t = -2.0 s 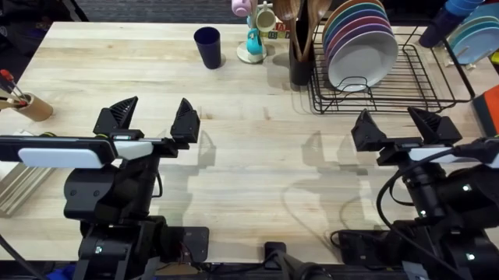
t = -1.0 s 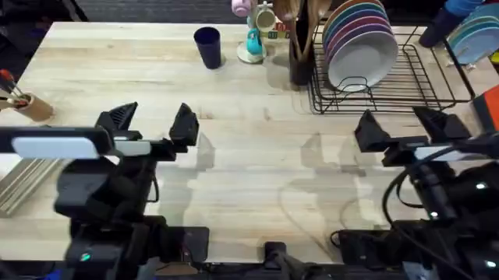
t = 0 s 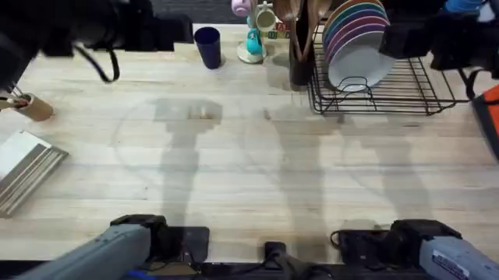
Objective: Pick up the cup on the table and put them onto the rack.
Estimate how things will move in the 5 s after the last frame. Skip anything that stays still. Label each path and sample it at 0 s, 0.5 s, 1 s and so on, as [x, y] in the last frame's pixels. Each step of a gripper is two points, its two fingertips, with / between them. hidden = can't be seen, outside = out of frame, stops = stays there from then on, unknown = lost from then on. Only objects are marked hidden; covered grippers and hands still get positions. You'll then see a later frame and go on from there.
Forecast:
dark blue plastic cup: [208, 47] [208, 47] [208, 47] [208, 47] [208, 47] [208, 47] [207, 47] [204, 49] [205, 51] [230, 47] [236, 30]
robot's left gripper: [132, 34]/[179, 34] [143, 33]/[186, 33] [140, 12]/[184, 11] [154, 18]/[193, 16] [166, 22]/[200, 20] [172, 34]/[204, 32] [183, 42]/[198, 40] [191, 40]/[192, 40] [192, 33]/[192, 33] [221, 30]/[221, 30] [221, 12]/[221, 12]
robot's right gripper: [390, 31]/[441, 27] [385, 31]/[435, 27] [386, 28]/[436, 24] [387, 24]/[438, 20] [387, 24]/[438, 20] [387, 24]/[438, 20] [387, 24]/[438, 20] [387, 24]/[438, 20] [388, 22]/[440, 16] [389, 19]/[442, 11] [389, 19]/[442, 11]

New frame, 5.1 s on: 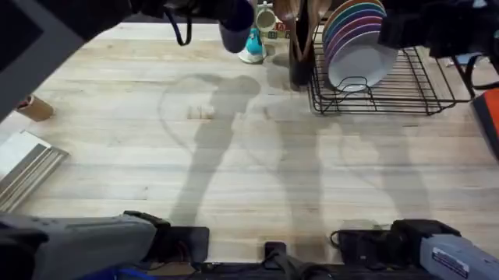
dark blue plastic cup: [236, 26] [296, 21] [331, 25] [342, 48] [338, 66] [336, 74] [334, 81] [333, 85] stops
robot's left gripper: [225, 6]/[225, 6] outside outside [337, 29]/[337, 29] [334, 52]/[334, 52] [331, 61]/[331, 61] [330, 66]/[330, 66] [330, 69]/[330, 69] [329, 69]/[334, 71] [329, 69]/[335, 71] [331, 60]/[338, 62]
robot's right gripper: [388, 22]/[441, 15] [392, 41]/[445, 34] [395, 59]/[449, 52] [395, 59]/[449, 52] [395, 59]/[449, 52] [395, 59]/[449, 52] [395, 59]/[449, 52] [395, 59]/[449, 52] [395, 59]/[449, 52] [395, 59]/[449, 52] [393, 60]/[445, 53]

